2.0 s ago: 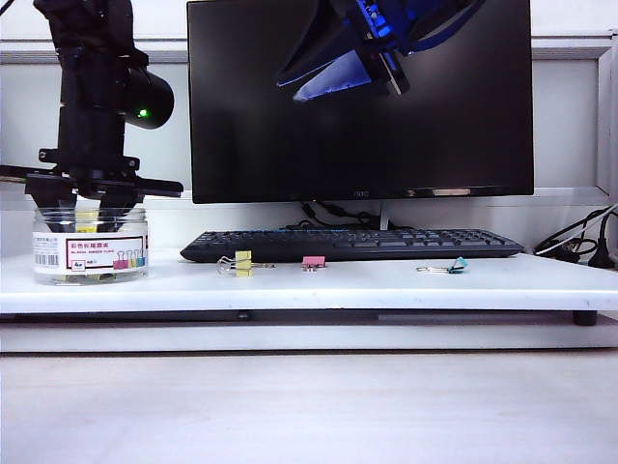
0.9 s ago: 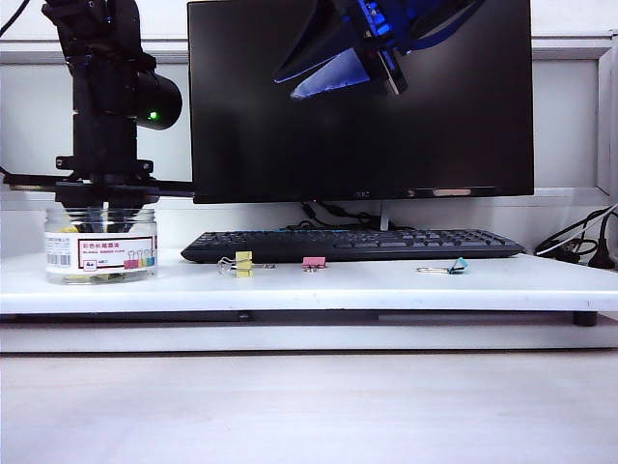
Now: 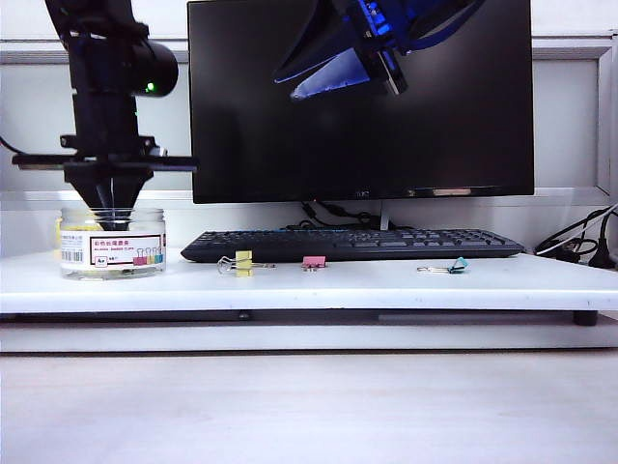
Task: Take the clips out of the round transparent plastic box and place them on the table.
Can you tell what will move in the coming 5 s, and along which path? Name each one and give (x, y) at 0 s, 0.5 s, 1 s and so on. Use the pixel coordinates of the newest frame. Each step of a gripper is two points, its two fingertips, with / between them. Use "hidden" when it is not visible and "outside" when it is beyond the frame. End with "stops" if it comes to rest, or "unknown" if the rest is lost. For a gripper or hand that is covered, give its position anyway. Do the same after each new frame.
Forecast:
round transparent plastic box: (113, 245) (113, 245) (113, 245) (113, 245) (113, 245) (113, 245) (113, 245) (103, 244) stops
yellow binder clip: (115, 246) (117, 211) (155, 162) (206, 160) (235, 198) (227, 232) (221, 257) (219, 262) stops
yellow binder clip: (112, 272) (112, 272) (112, 272) (112, 272) (112, 272) (112, 272) (112, 272) (102, 270) stops
robot's left gripper: (116, 246)/(120, 246) (109, 221)/(113, 221) (134, 156)/(138, 155) (202, 141)/(205, 139) (222, 210)/(226, 209) (218, 235)/(221, 234) (208, 260)/(218, 260) (203, 256)/(232, 254) (175, 155)/(197, 155) (99, 168)/(119, 169) (100, 207)/(119, 210)
robot's right gripper: (276, 77)/(289, 93) (276, 77)/(290, 93) (276, 78)/(290, 94) (284, 83)/(297, 97) (337, 94)/(350, 108) (346, 89)/(360, 102) (344, 87)/(357, 101) (341, 83)/(354, 98) (341, 83)/(353, 98) (328, 74)/(340, 91) (322, 72)/(334, 90)

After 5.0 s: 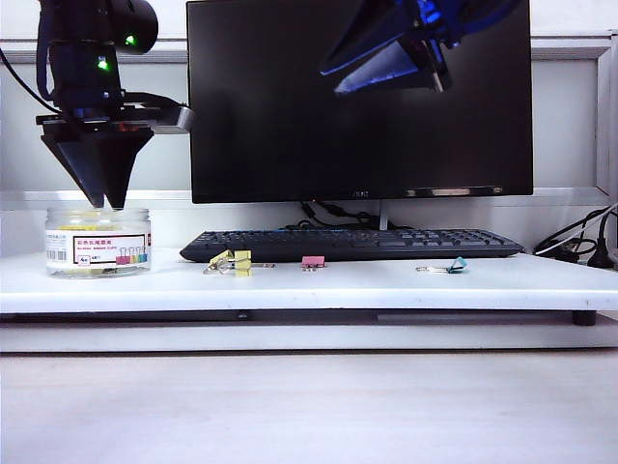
round transparent plastic box: (99, 244) (99, 244) (99, 244) (99, 244) (96, 244) (93, 244) (89, 245) (85, 245) stops
robot's left gripper: (100, 207)/(119, 210) (96, 212)/(113, 213) (79, 214)/(94, 215) (76, 216)/(91, 216) (85, 230)/(99, 228) (103, 239)/(114, 236) (106, 255)/(117, 251) (110, 269)/(111, 268) (98, 270)/(100, 270) (94, 223)/(100, 222) (98, 223)/(103, 221)
robot's right gripper: (322, 71)/(334, 90) (323, 74)/(336, 93) (306, 60)/(317, 82) (268, 30)/(284, 61) (250, 11)/(265, 42) (246, 21)/(261, 53) (247, 32)/(262, 64) (248, 35)/(263, 67) (248, 35)/(263, 67) (249, 39)/(265, 71) (231, 38)/(249, 72)

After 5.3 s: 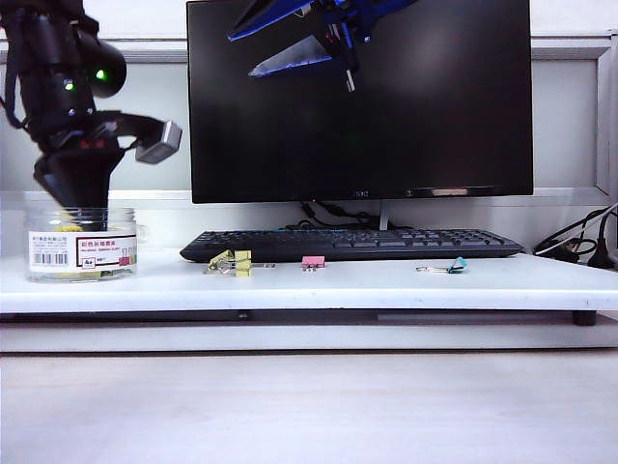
round transparent plastic box: (81, 245) (78, 246) (77, 246) (77, 246) (75, 246) (74, 247) (81, 247) (88, 246) (95, 245) stops
robot's left gripper: (98, 241)/(103, 239) (100, 246)/(104, 244) (99, 247)/(108, 243) (83, 250)/(97, 247) (88, 250)/(103, 245) (92, 265)/(108, 260) (99, 277)/(105, 277) (103, 276)/(108, 276) (116, 272)/(118, 272) (113, 248)/(115, 248) (110, 206)/(112, 205)

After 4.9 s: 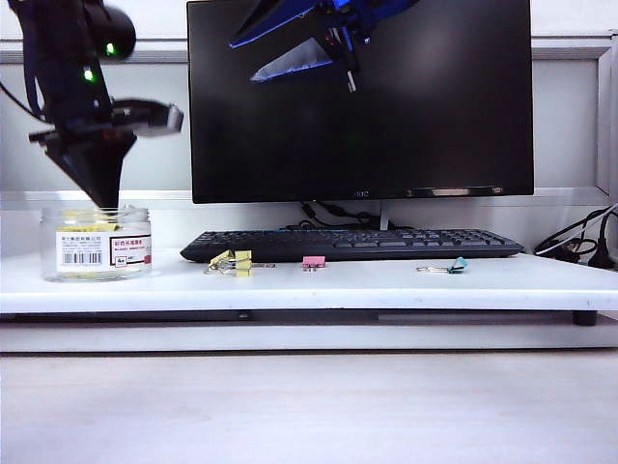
yellow binder clip: (92, 271) (92, 271) (91, 271) (91, 271) (91, 273) (94, 274) (98, 228) (150, 182) (217, 222) (255, 249) (263, 268)
robot's left gripper: (112, 213)/(114, 213) (114, 169)/(116, 169) (105, 224)/(108, 223) (100, 257)/(110, 258) (109, 276)/(120, 277) (121, 276)/(124, 277) (118, 226)/(120, 226) (171, 174)/(173, 174) (236, 215)/(238, 215) (268, 247)/(271, 247) (272, 256)/(288, 253)
robot's right gripper: (232, 45)/(250, 77) (236, 50)/(255, 81) (247, 62)/(266, 90) (247, 62)/(266, 90) (247, 62)/(266, 89) (247, 62)/(266, 89) (247, 62)/(266, 90) (289, 75)/(307, 99) (356, 96)/(373, 118) stops

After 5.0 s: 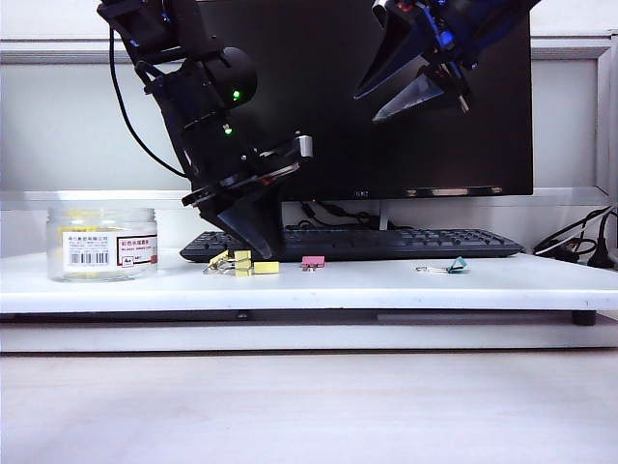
robot's left gripper: (273, 256)/(287, 253) (270, 157)/(285, 152) outside outside outside outside outside outside outside outside outside
robot's right gripper: (356, 96)/(373, 119) (356, 97)/(372, 119) (367, 3)/(383, 29) outside outside outside outside outside outside outside outside

